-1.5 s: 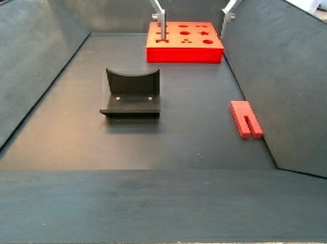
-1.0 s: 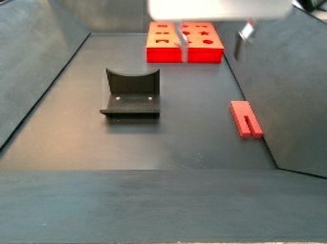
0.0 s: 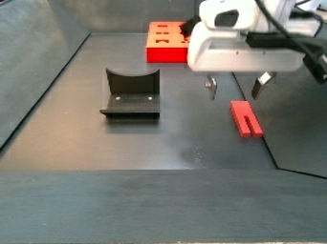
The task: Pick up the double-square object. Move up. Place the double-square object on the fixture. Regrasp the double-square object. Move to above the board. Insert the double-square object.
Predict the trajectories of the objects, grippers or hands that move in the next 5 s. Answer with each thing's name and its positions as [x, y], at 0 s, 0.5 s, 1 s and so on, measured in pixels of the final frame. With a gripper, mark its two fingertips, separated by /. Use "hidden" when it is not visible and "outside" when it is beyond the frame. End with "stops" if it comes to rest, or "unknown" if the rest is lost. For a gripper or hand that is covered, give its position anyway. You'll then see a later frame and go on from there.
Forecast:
red double-square object: [246, 119] [246, 119] [246, 119] [247, 118] [250, 117] [253, 115] [251, 115] [246, 116] [239, 116] [239, 117] [241, 110]
gripper: [213, 98]/[251, 98] [218, 107]/[254, 105] [218, 107]/[254, 106] [210, 109]/[246, 108] [211, 110]/[247, 109] [215, 112]/[250, 110] [210, 110]/[245, 109] [204, 113]/[238, 111] [219, 117]/[239, 114] [222, 118]/[238, 116] [222, 114]/[237, 112]

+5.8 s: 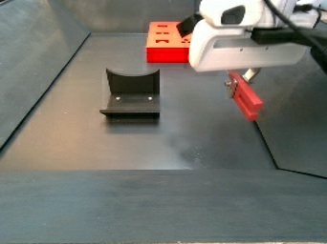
red double-square object: [245, 95] [253, 70] [261, 44] [242, 31] [222, 24] [198, 24] [176, 24] [160, 28] [145, 33] [131, 38] [132, 74]
gripper: [226, 95]/[242, 93] [229, 77]/[247, 76] [238, 50]/[257, 49] [228, 33]/[247, 33] [202, 29]/[221, 29] [182, 29]/[201, 29] [162, 26]/[181, 27] [146, 24]/[165, 24] [131, 21]/[150, 22] [123, 32]/[142, 32] [123, 65]/[141, 65]

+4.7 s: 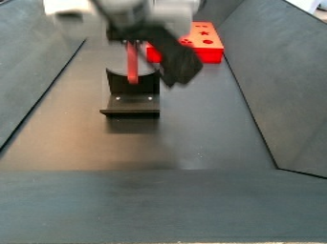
red double-square object: [132, 57] [131, 85] stops
gripper: [123, 45]/[142, 45] [124, 75]/[140, 75] [123, 78]/[139, 77] [109, 65]/[147, 65] [103, 37]/[146, 37] [106, 8]/[148, 6] [107, 8]/[149, 5] [107, 11]/[150, 6] [107, 10]/[151, 7] [108, 9]/[153, 6] [107, 7]/[153, 3]

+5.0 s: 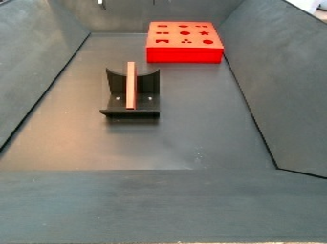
red double-square object: [131, 86] [131, 86] [131, 86] [131, 86] [131, 85] [131, 81] [129, 63] [125, 35] [121, 10] hidden hidden
gripper: [107, 7]/[153, 3] [109, 13]/[154, 9] [112, 45]/[154, 42] [115, 70]/[153, 68] [116, 82]/[152, 80] [126, 81]/[143, 81] [121, 57]/[139, 57] [116, 27]/[135, 27] outside outside outside

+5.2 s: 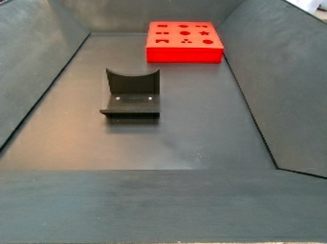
red double-square object: hidden hidden hidden hidden hidden hidden hidden [174, 1] [165, 5] [161, 12] [162, 18]
gripper: outside outside outside outside outside outside outside outside outside/[165, 0] outside/[160, 4] [161, 9]/[161, 14]

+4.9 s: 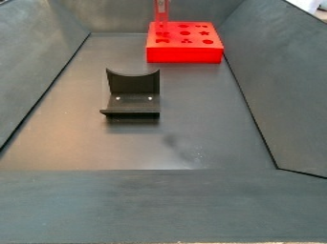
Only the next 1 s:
red double-square object: [161, 17] [165, 24] [168, 27]
gripper: [161, 7]/[161, 13] [166, 16]/[166, 22] [169, 19]/[170, 24]

